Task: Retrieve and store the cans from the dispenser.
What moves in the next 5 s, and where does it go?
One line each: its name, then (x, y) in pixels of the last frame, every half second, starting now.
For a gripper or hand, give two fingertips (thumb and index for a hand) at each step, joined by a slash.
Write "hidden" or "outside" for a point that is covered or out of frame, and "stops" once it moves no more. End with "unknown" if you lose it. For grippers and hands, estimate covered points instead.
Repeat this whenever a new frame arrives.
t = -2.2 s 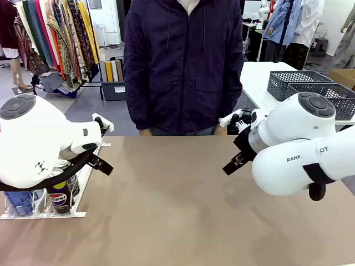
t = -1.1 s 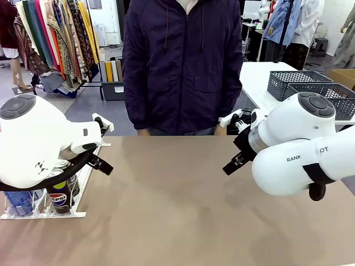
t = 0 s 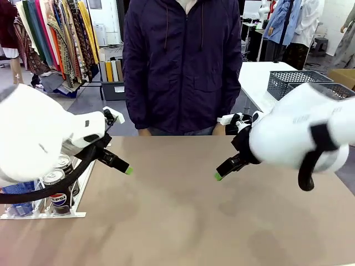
grey plastic basket: (321, 101) (321, 101) (321, 101) (321, 101) (320, 104) (307, 122) (277, 158) (271, 167) stops
hand on the left: (151, 142)/(147, 149) (166, 140)/(162, 147) (217, 129)/(215, 136) (283, 105)/(287, 113) (304, 95)/(314, 106) (275, 105)/(286, 117) (239, 126)/(238, 141) (229, 122)/(224, 145) (180, 132)/(175, 144) (153, 139)/(149, 147) (143, 142)/(139, 150)
hand on the right: (212, 139)/(216, 146) (217, 133)/(222, 140) (240, 115)/(244, 121) (278, 86)/(279, 96) (286, 85)/(287, 92) (283, 97)/(284, 101) (275, 126)/(282, 125) (278, 122)/(276, 129) (234, 130)/(236, 137) (216, 135)/(220, 142) (212, 137)/(216, 144)
robot's left gripper: (135, 182)/(119, 172) (92, 142)/(90, 153) outside outside outside outside (46, 163)/(19, 162) (65, 175)/(36, 175) (71, 182)/(42, 183) (80, 187)/(52, 188) (83, 191)/(55, 193)
robot's right gripper: (242, 183)/(224, 190) (268, 154)/(266, 136) outside outside stops

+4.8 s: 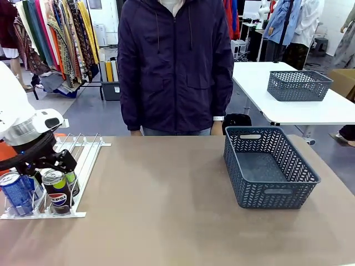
black and lime Pepsi can: (58, 192) (58, 192) (57, 192) (56, 190) (42, 179) (11, 157) (20, 153) (80, 142) (148, 144) (170, 171) (170, 172)
black Pepsi can with white print: (66, 176) (66, 176) (66, 176) (66, 176) (64, 179) (57, 192) stops
hand on the left: (143, 142)/(139, 150) (144, 143)/(140, 150) (145, 143)/(141, 150) (148, 143)/(144, 150) (155, 143)/(151, 150) (158, 142)/(154, 149) (158, 141)/(154, 148) (159, 142)/(155, 148) outside outside outside
hand on the right: (211, 137)/(215, 144) (212, 136)/(216, 143) (213, 135)/(217, 143) (214, 135)/(219, 143) (218, 136)/(222, 143) (222, 136)/(226, 143) (224, 137)/(228, 144) (224, 136)/(228, 143) (224, 135)/(227, 142) stops
robot's left gripper: (80, 189)/(52, 190) (84, 191)/(56, 193) (81, 192)/(55, 193) (75, 194)/(57, 195) (68, 184)/(49, 185) (29, 144)/(7, 143) (29, 148)/(7, 148) (61, 149)/(41, 150) (171, 143)/(153, 143) (187, 179)/(171, 174) (186, 182)/(170, 178)

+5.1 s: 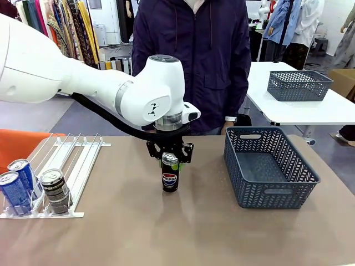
black and lime Pepsi can: (170, 172) (170, 173) (169, 175) (169, 175) (181, 167) (240, 129) (253, 139) (267, 150) stops
hand on the left: outside outside (181, 125)/(180, 132) (182, 142)/(159, 151) (193, 158)/(185, 168) (247, 109)/(250, 120) (249, 113)/(250, 124) (250, 117)/(250, 127) (171, 124)/(170, 129) (145, 140)/(140, 147) (144, 142)/(140, 149)
hand on the right: (221, 135)/(225, 142) (221, 135)/(225, 142) (221, 135)/(225, 142) (224, 135)/(227, 142) (227, 133)/(231, 140) outside outside (233, 134)/(237, 141) (216, 136)/(220, 143) (209, 137)/(213, 144) (210, 139)/(214, 146)
robot's left gripper: (186, 182)/(170, 179) (191, 180)/(167, 176) (186, 156)/(160, 154) (115, 129)/(91, 138) (20, 132)/(12, 153) outside outside outside (37, 149)/(16, 166) (62, 172)/(33, 181) (76, 185)/(46, 189)

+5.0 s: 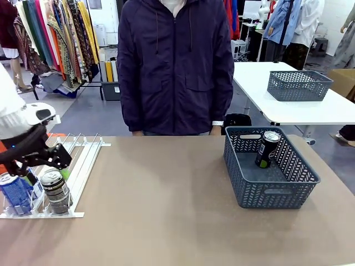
black Pepsi can with white print: (57, 192) (57, 192) (57, 192) (52, 184) (44, 171) (38, 153) (68, 143) (140, 154) (158, 171) (159, 173) (161, 175)
hand on the left: (144, 142)/(140, 149) (147, 142)/(143, 149) (150, 142)/(146, 149) (157, 140)/(153, 147) (163, 138)/(159, 145) (164, 138)/(159, 145) (158, 139)/(153, 146) (155, 140)/(151, 147) outside outside outside
hand on the right: (210, 139)/(214, 146) (212, 139)/(216, 146) (215, 138)/(219, 145) (222, 134)/(225, 142) (226, 130)/(229, 138) (224, 132)/(227, 139) (216, 137)/(220, 144) stops
robot's left gripper: (76, 185)/(46, 189) (74, 193)/(43, 195) (76, 190)/(47, 192) (74, 193)/(54, 194) (73, 189)/(53, 191) (60, 149)/(37, 150) (76, 136)/(55, 140) (159, 157)/(143, 159) (175, 176)/(160, 173) (174, 185)/(160, 181) (178, 182)/(158, 176)

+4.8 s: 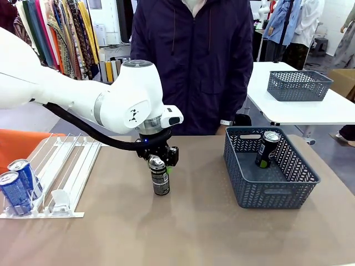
black Pepsi can with white print: (159, 175) (161, 176) (161, 176) (162, 176) (212, 131) (244, 138) (245, 146) stops
hand on the left: outside outside (175, 142)/(166, 150) (174, 165)/(161, 170) (214, 119)/(217, 132) (245, 123)/(251, 137) (235, 124)/(235, 134) (186, 122)/(181, 127) (146, 136)/(142, 144) (140, 140)/(136, 148) (148, 138)/(145, 145)
hand on the right: (216, 138)/(220, 145) (216, 138)/(220, 145) (217, 137)/(221, 144) (218, 135)/(222, 142) (222, 132)/(226, 139) outside (221, 135)/(225, 142) (214, 136)/(218, 143) (204, 135)/(209, 142) (204, 136)/(208, 144) (211, 134)/(215, 141)
robot's left gripper: (175, 185)/(160, 180) (181, 170)/(158, 165) (155, 150)/(132, 157) (72, 119)/(65, 145) outside outside/(2, 144) outside/(1, 144) (8, 136)/outside (23, 167)/outside (26, 187)/outside (31, 195)/outside

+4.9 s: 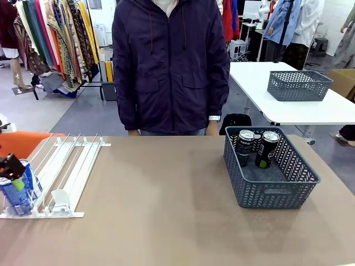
grey plastic basket: (271, 167) (271, 167) (271, 167) (276, 160) (296, 134) (310, 107) (318, 102) stops
black and lime Pepsi can: (267, 150) (267, 150) (267, 150) (270, 145) (284, 125) (297, 106) (311, 101) (313, 102) stops
black Pepsi can with white print: (243, 149) (243, 149) (243, 149) (247, 144) (275, 122) (295, 100) (304, 96) (305, 97) stops
blue soda can: (16, 193) (16, 193) (16, 193) (15, 193) (14, 192) (12, 186) (0, 170) (3, 158) (5, 147) (98, 134) (164, 145)
blue soda can: (26, 180) (26, 180) (26, 180) (26, 180) (26, 180) (24, 181) (17, 193) stops
hand on the left: (140, 141)/(136, 149) (178, 125)/(177, 131) (218, 123)/(212, 137) (237, 123)/(234, 142) (264, 110)/(270, 125) (295, 100)/(304, 107) (297, 102)/(306, 107) (230, 118)/(232, 124) (162, 135)/(158, 141) outside outside
hand on the right: (206, 136)/(210, 143) (230, 127)/(234, 133) (261, 127)/(267, 130) (274, 124)/(282, 125) (277, 104)/(280, 108) (278, 86)/(276, 91) (281, 88)/(280, 94) (254, 109)/(255, 115) (227, 129)/(231, 136) (214, 134)/(218, 141) (212, 134)/(215, 141)
robot's left gripper: (30, 194)/outside (35, 198)/(3, 202) (36, 196)/(4, 200) (33, 197)/(9, 200) (30, 198)/(11, 200) (29, 189)/(10, 191) (4, 159)/outside outside outside (92, 123)/(76, 129) (191, 146)/(175, 146)

